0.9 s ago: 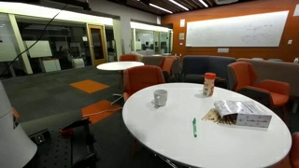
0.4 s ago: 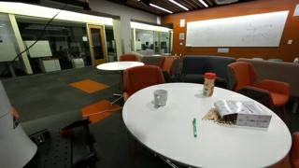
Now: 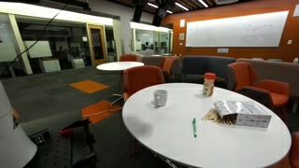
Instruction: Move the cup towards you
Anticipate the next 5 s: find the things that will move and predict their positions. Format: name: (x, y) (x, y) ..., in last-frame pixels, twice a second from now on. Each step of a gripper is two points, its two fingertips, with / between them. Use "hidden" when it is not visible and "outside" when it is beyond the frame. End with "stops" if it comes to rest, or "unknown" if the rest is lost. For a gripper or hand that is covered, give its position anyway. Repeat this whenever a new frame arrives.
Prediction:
white mug: (161, 98) (161, 98) (161, 98) (161, 98) (161, 98) (161, 98) (161, 98) (163, 99) (164, 98) (155, 102) (146, 111)
gripper: (155, 26)/(136, 23) (166, 63)/(151, 57) (166, 79)/(152, 74) (168, 92)/(155, 87) (174, 96)/(161, 92) (172, 97)/(161, 93) (168, 99)/(164, 97) (167, 100)/(167, 100) (172, 97)/(172, 97) (160, 103)/(160, 103) (152, 112)/(152, 112)

